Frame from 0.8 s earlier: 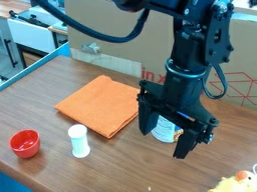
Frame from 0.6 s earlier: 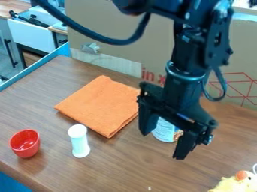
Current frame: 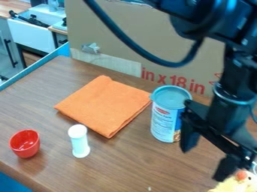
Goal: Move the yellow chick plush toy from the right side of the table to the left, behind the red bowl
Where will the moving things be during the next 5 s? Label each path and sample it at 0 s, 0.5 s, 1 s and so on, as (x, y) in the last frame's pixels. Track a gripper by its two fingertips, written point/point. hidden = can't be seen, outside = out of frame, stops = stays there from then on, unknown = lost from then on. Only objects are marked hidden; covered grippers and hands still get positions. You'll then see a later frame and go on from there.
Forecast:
yellow chick plush toy: (236, 186) (235, 186) (236, 184) (231, 185) (214, 170) (184, 137) (102, 74) (36, 78) (8, 94) (3, 103) (1, 111)
black robot gripper: (185, 151)/(218, 180) (212, 166)/(244, 190) (220, 174)/(250, 190) (220, 182)/(244, 190) (206, 168)/(228, 178) (177, 134)/(200, 146) (94, 73)/(118, 80) (29, 80)/(52, 82) (1, 95)/(22, 96) (0, 104)/(14, 105) (0, 113)/(8, 113)

